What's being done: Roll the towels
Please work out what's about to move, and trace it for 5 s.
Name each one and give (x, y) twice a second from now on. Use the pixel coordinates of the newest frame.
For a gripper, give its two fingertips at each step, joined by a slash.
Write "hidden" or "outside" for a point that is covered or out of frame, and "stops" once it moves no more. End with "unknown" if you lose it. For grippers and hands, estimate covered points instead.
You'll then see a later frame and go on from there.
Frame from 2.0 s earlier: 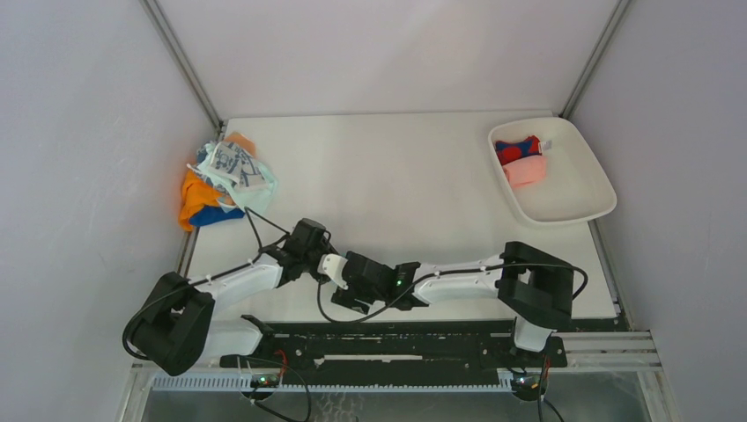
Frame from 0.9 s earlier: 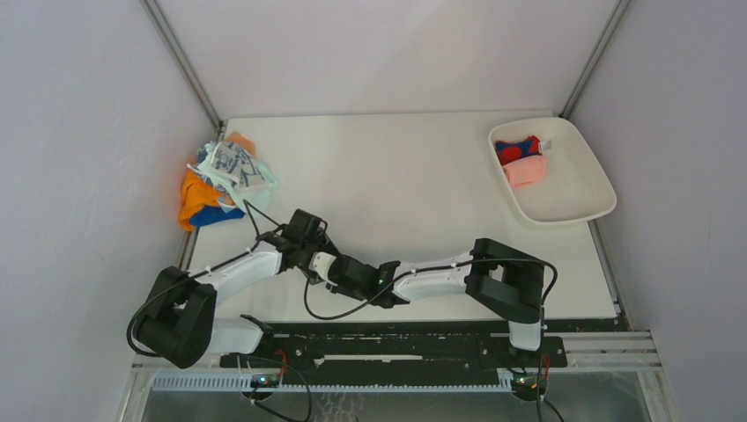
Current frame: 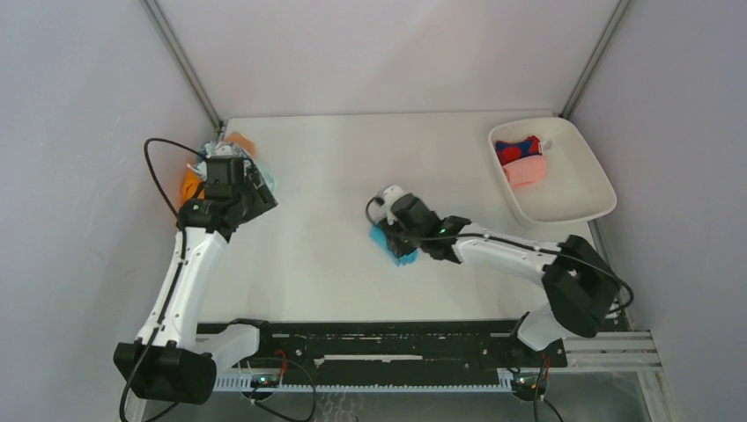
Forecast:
rolled turquoise towel: (393, 245) (476, 199) (510, 197) (539, 195) (533, 192) (530, 191) (528, 191) (526, 190) (524, 188) stops
robot's left gripper: (248, 211)/(270, 200) (241, 218)/(266, 210) (232, 221)/(262, 210) (226, 223)/(255, 211) stops
robot's right gripper: (391, 244)/(399, 239) (505, 198)/(515, 202) (547, 197)/(555, 202) (535, 190)/(542, 196) (527, 187)/(534, 193) (519, 186)/(528, 194) (516, 188)/(525, 197) (513, 183)/(525, 196) (514, 183)/(526, 196) (512, 183)/(518, 192) (510, 177)/(520, 193)

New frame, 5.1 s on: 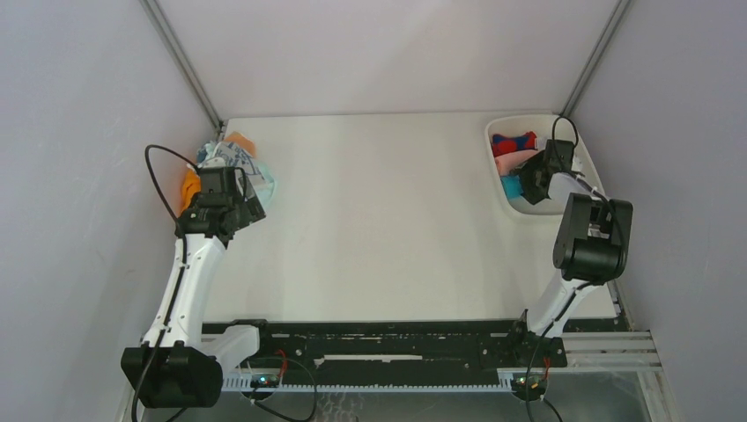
blue and white patterned towel: (231, 167) (231, 167) (231, 167) (231, 167) (234, 167) (237, 167) (237, 167) (231, 154) (198, 124) (200, 120) (334, 138)
mint green towel: (243, 183) (243, 183) (245, 186) (245, 187) (246, 187) (247, 187) (248, 187) (247, 184) (256, 198) (288, 235) (294, 237)
robot's left gripper: (225, 224)/(254, 212) (223, 225)/(253, 212) (218, 219)/(242, 200) (219, 185)/(233, 170) (235, 183)/(238, 180) (222, 175)/(230, 166) (234, 181)/(241, 172) (240, 173)/(240, 173) (142, 45)/(142, 45) (136, 22)/(136, 22) (308, 64)/(308, 64)
robot's right gripper: (512, 176)/(522, 193) (514, 172)/(529, 193) (475, 174)/(500, 185) (443, 200)/(471, 200) (444, 200)/(472, 200) (443, 200)/(471, 200) (442, 199)/(470, 199) (442, 199)/(470, 199) (443, 197)/(471, 197) (441, 197)/(468, 196) (448, 197)/(476, 195)

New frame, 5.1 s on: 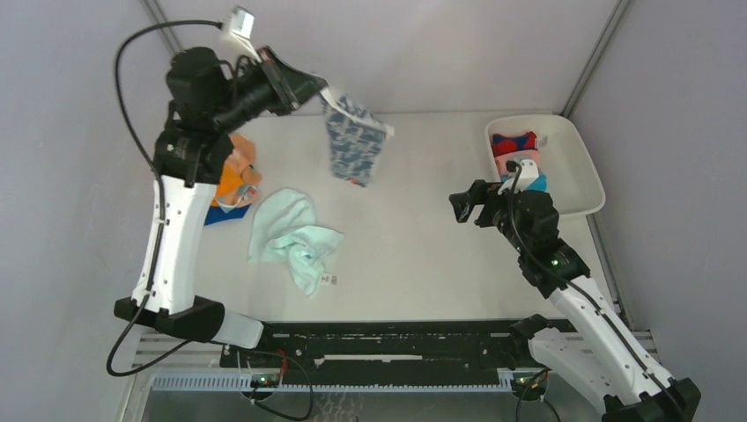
blue and white patterned towel: (355, 141) (401, 220) (404, 226) (404, 226) (404, 226) (397, 228) (385, 228) (386, 225) (376, 228) (372, 231) (377, 236)
mint green towel: (295, 238) (295, 238) (295, 240) (265, 244) (241, 254) (235, 256) (233, 242) stops
robot's left gripper: (326, 80)/(326, 80) (340, 198)/(359, 196) (331, 242)/(351, 237) (275, 243)/(290, 228) (246, 253)/(259, 234) (289, 246)/(308, 235) (329, 269)/(347, 266) (351, 265)/(365, 265) (319, 271)/(333, 268) stops
robot's right gripper: (451, 196)/(480, 194) (456, 197)/(485, 196) (447, 203)/(475, 201) (428, 219)/(454, 214) (402, 252)/(426, 243) (363, 260)/(378, 252) (390, 213)/(410, 208) (423, 213)/(440, 212) (423, 214)/(436, 214) (412, 212)/(424, 210) (435, 209)/(435, 209)

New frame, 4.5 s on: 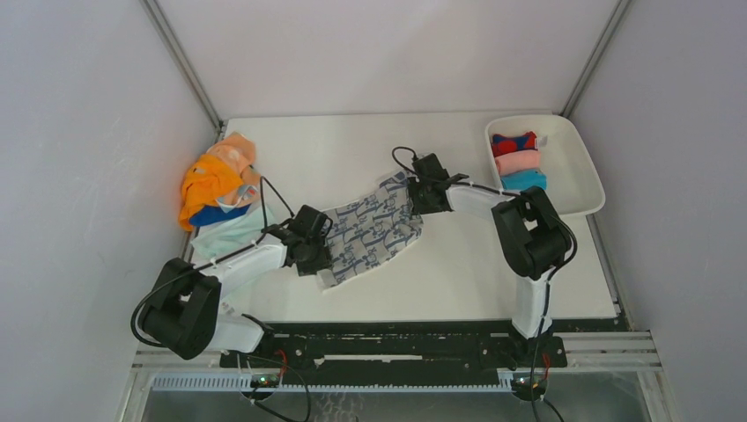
blue and white patterned towel: (372, 231) (377, 236) (381, 242) stops
robot's left gripper: (316, 271)/(330, 267) (316, 271)/(330, 267) (315, 271)/(329, 267) (304, 276)/(321, 271) (301, 276)/(319, 269) (298, 290)/(317, 283) (296, 295)/(316, 289) (295, 299)/(315, 293) (297, 302)/(315, 297) (305, 295)/(319, 291) (318, 292)/(318, 292)
robot's right gripper: (412, 212)/(424, 210) (434, 209)/(435, 209) (468, 243)/(471, 243) (473, 229)/(483, 231) (468, 239)/(479, 241) (467, 237)/(476, 239) (465, 237)/(475, 238) (467, 234)/(469, 235) stops

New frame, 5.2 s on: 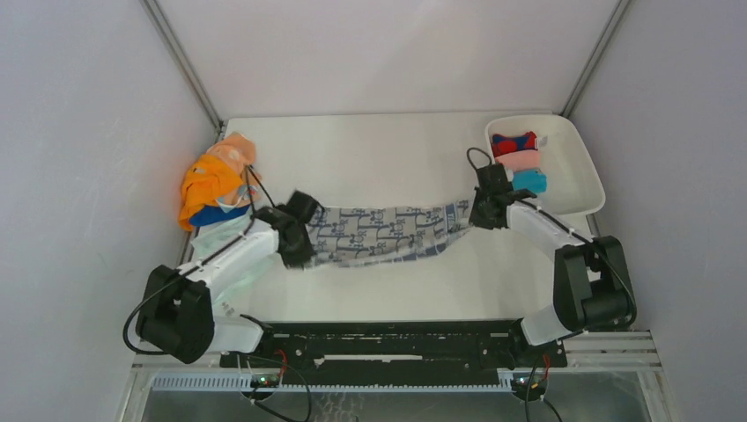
blue and white patterned towel: (385, 233) (390, 224) (394, 216) (397, 233) (398, 238) (398, 229) (397, 234) (396, 239) (396, 240) (396, 243) (396, 246)
robot's left gripper: (304, 264)/(304, 264) (271, 147)/(271, 147) (273, 207)/(273, 207) (304, 232)/(304, 232) (311, 210)/(311, 210) (309, 224)/(309, 224) (310, 237)/(310, 237) (310, 264)/(310, 264) stops
robot's right gripper: (476, 223)/(477, 223) (502, 132)/(502, 132) (528, 172)/(529, 173) (496, 211)/(497, 211) (485, 186)/(485, 187) (487, 198)/(487, 198) (492, 212)/(493, 213) (490, 235)/(491, 236) (491, 234)/(491, 235) (490, 247)/(490, 248) (489, 257)/(489, 257)

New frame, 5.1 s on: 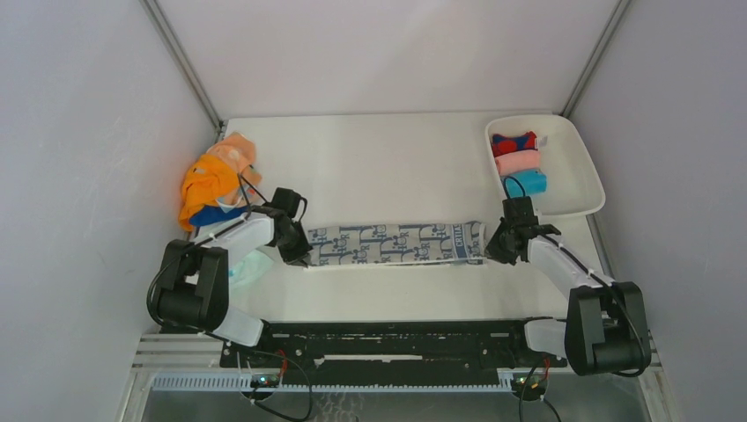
robot's left gripper: (308, 264)/(308, 263) (302, 260)/(303, 260) (299, 266)/(302, 265) (290, 264)/(296, 262) (299, 245)/(306, 243) (312, 243)/(318, 241) (310, 255)/(316, 253) (311, 255)/(317, 252) (312, 271)/(317, 268) stops
robot's right gripper: (489, 255)/(490, 255) (487, 256)/(488, 257) (483, 269)/(483, 269) (481, 267)/(484, 268) (482, 242)/(492, 246) (466, 229)/(474, 233) (477, 234)/(485, 239) (468, 250)/(476, 255) (475, 260)/(483, 266) (485, 264)/(492, 268) (484, 271)/(490, 275)

